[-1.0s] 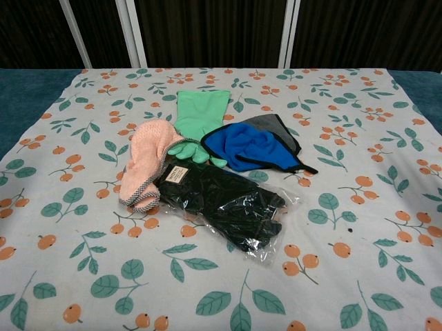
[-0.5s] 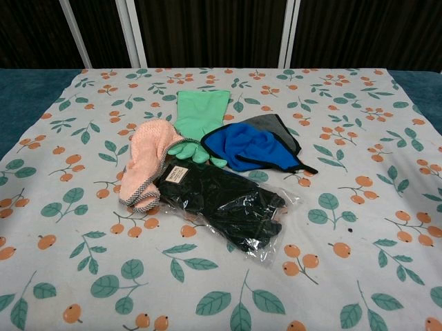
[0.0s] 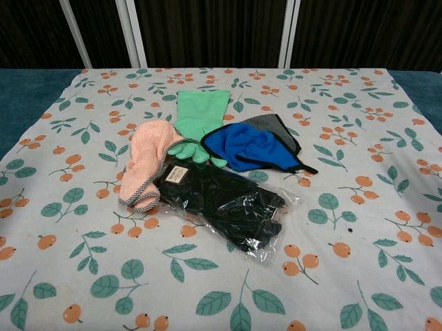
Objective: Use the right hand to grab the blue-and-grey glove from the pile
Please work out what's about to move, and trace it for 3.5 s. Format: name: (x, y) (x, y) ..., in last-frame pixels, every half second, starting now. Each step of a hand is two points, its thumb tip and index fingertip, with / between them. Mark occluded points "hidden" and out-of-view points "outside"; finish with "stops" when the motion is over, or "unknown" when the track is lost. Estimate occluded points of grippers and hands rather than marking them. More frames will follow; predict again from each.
blue-and-grey cloth glove: (253, 143) (253, 143) (253, 143) (253, 143) (252, 142) (251, 137) (259, 113) (282, 57)
five-fingered robot hand: outside (427, 144)/(400, 66) (337, 140)/(308, 77) (284, 157)/(260, 104) (259, 156)/(246, 118) (244, 138)/(243, 121) (254, 104)/(253, 89) (280, 30)/(283, 15)

